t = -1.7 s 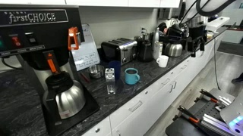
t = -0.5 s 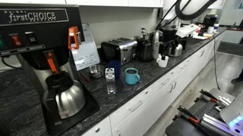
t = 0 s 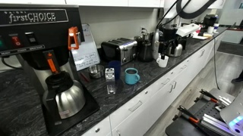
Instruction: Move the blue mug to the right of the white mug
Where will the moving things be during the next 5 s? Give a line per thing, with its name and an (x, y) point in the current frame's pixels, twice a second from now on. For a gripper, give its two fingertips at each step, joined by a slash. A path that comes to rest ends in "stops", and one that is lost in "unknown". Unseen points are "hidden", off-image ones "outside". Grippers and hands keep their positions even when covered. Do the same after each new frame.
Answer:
blue mug: (132, 76) (132, 76) (132, 76) (132, 76) (132, 76) (132, 76) (132, 76) (130, 76) (129, 74) (133, 71) (136, 68)
black robot gripper: (163, 59)/(174, 54) (147, 60)/(159, 56) (139, 60)/(152, 58) (137, 61)/(151, 59) (135, 65)/(148, 63) (133, 70)/(145, 68) (131, 73)/(142, 71) (132, 72)/(136, 71) (133, 71)/(135, 70) (137, 67)/(138, 67) (140, 63)/(142, 63)

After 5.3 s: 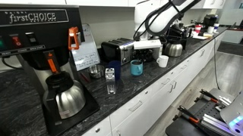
blue mug: (137, 67) (138, 65) (140, 63) (142, 60) (150, 53) (156, 50) (158, 49) (163, 44) (168, 38) (172, 40) (172, 46)
black robot gripper: (140, 63)/(142, 63) (142, 61)/(144, 61) (143, 59)/(145, 59) (146, 56)/(148, 56) (153, 49)/(155, 49) (160, 47)/(162, 46) (161, 46)/(163, 46) (166, 41)/(168, 41) (173, 35)/(174, 35) (176, 37)/(177, 37) (176, 44)/(177, 44)

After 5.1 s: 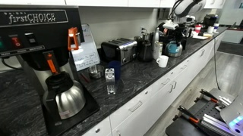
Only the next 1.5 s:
blue mug: (172, 47) (171, 58) (172, 59) (172, 60)
black robot gripper: (176, 45)/(177, 45) (174, 56)/(175, 56) (173, 57)/(175, 58) (170, 55)/(177, 57)

